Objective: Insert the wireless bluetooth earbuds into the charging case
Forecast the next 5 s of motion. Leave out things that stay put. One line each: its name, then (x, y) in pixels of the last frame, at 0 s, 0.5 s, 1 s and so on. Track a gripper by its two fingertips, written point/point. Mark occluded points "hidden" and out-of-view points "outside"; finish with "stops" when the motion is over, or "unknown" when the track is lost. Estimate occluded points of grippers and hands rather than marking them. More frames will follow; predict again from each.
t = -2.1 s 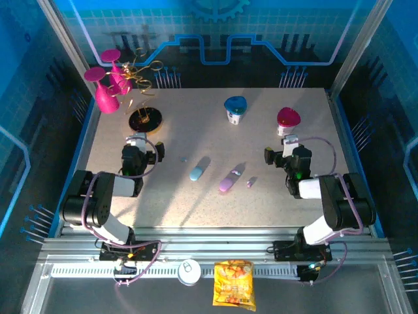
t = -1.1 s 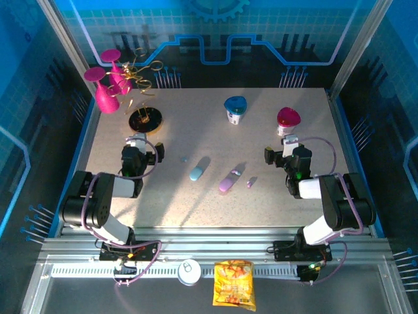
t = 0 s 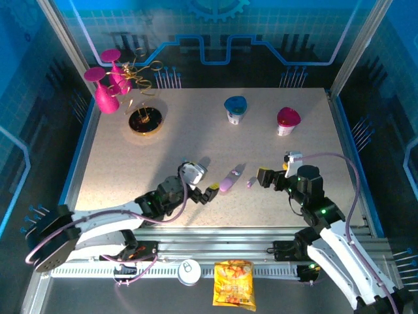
purple charging case: (226, 184) (226, 184) (226, 184) (226, 184) (226, 181) (229, 171) (231, 172) (232, 169) (236, 162) (239, 157) (238, 157)
robot's left gripper: (198, 166)/(216, 182) (213, 177)/(229, 192) (220, 177)/(231, 189) (222, 178)/(229, 187) (224, 179)/(229, 186) (229, 167)/(233, 175) (232, 168)/(235, 176) (228, 161)/(236, 180) (226, 149)/(235, 168) (232, 147)/(238, 163) (235, 151)/(239, 165)
robot's right gripper: (261, 168)/(282, 165) (258, 175)/(278, 173) (256, 174)/(277, 172) (257, 173)/(278, 171) (252, 174)/(270, 174) (247, 162)/(252, 171) (234, 167)/(235, 171) (234, 167)/(234, 169) (240, 156)/(240, 158) (245, 152)/(243, 154) (242, 153)/(241, 155)

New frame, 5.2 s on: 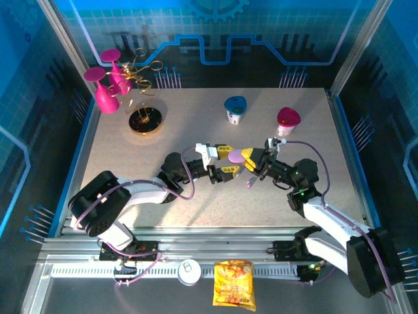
purple charging case: (238, 157) (238, 157) (237, 157) (238, 158) (235, 157) (232, 157) (231, 157) stops
robot's left gripper: (236, 152)/(240, 166) (237, 152)/(240, 165) (237, 154)/(240, 163) (237, 155)/(240, 164) (230, 153)/(232, 161) (232, 156)/(233, 163) (231, 156)/(232, 163) (231, 159)/(231, 166) (231, 160)/(231, 167) (230, 160)/(231, 168) (228, 159)/(228, 168)
robot's right gripper: (242, 152)/(241, 155) (242, 152)/(241, 155) (242, 152)/(241, 155) (245, 151)/(242, 159) (245, 156)/(258, 149) (236, 164)/(249, 149) (237, 161)/(251, 147) (238, 155)/(254, 143) (239, 151)/(255, 139) (242, 156)/(257, 141) (265, 157)/(279, 156)

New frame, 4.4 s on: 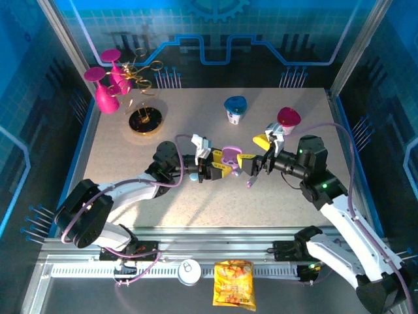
purple charging case: (231, 157) (228, 157) (226, 158) (224, 159) (222, 160) (222, 160) (222, 160) (222, 161) (222, 161) (219, 161) (218, 163)
robot's left gripper: (231, 160)/(231, 167) (228, 160)/(229, 168) (226, 160)/(227, 168) (224, 160)/(225, 169) (222, 161)/(223, 170) (223, 162)/(224, 170) (223, 162)/(224, 170) (222, 162)/(223, 171) (222, 162)/(223, 171) (219, 162)/(220, 172) (218, 164)/(219, 173)
robot's right gripper: (239, 155)/(253, 140) (264, 155)/(279, 152) (253, 175)/(265, 175) (246, 180)/(257, 181) (241, 180)/(252, 180) (240, 186)/(251, 186) (241, 182)/(253, 181) (240, 185)/(252, 184) (243, 184)/(256, 181) (243, 180)/(252, 177) (247, 185)/(252, 182)

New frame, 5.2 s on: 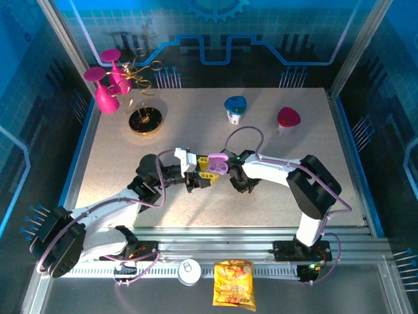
purple earbud: hidden hidden hidden hidden (244, 174) (242, 166) (230, 163) (226, 161) stops
robot's left gripper: (218, 164)/(219, 174) (218, 165)/(219, 174) (217, 164)/(219, 173) (218, 164)/(219, 173) (219, 165)/(220, 173) (221, 164)/(222, 172) (221, 157)/(223, 166) stops
robot's right gripper: (247, 185)/(251, 183) (247, 187)/(251, 184) (247, 182)/(249, 181) (244, 179)/(247, 179) (245, 172)/(247, 173) (243, 162)/(244, 163) (230, 159)/(231, 159) (227, 159)/(228, 158) (228, 158)/(229, 157) (227, 159)/(233, 154) (242, 155)/(250, 152)

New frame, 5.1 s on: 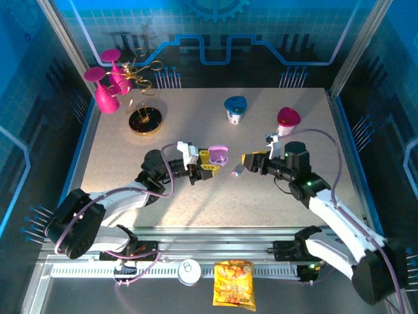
robot's right gripper: (243, 156)/(252, 155) (235, 165)/(245, 166) (229, 173)/(238, 173) (225, 172)/(234, 170) (223, 171)/(232, 168) (228, 175)/(237, 172) (242, 172)/(252, 170) (245, 166)/(255, 164) (249, 161)/(259, 161) (251, 158)/(259, 157) (247, 163)/(254, 162)

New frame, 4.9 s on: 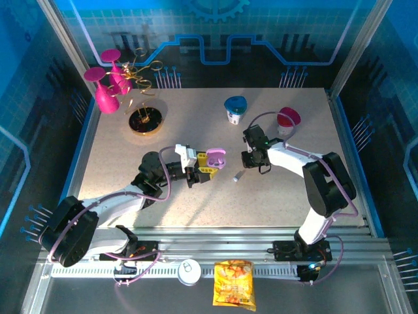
robot's right gripper: (247, 162)/(254, 160) (249, 165)/(256, 164) (253, 165)/(261, 164) (253, 161)/(260, 160) (252, 162)/(258, 161) (253, 164)/(257, 163) (250, 168)/(254, 166) (244, 167)/(252, 165) (243, 165)/(251, 165) (245, 170)/(251, 169) (249, 177)/(251, 177)

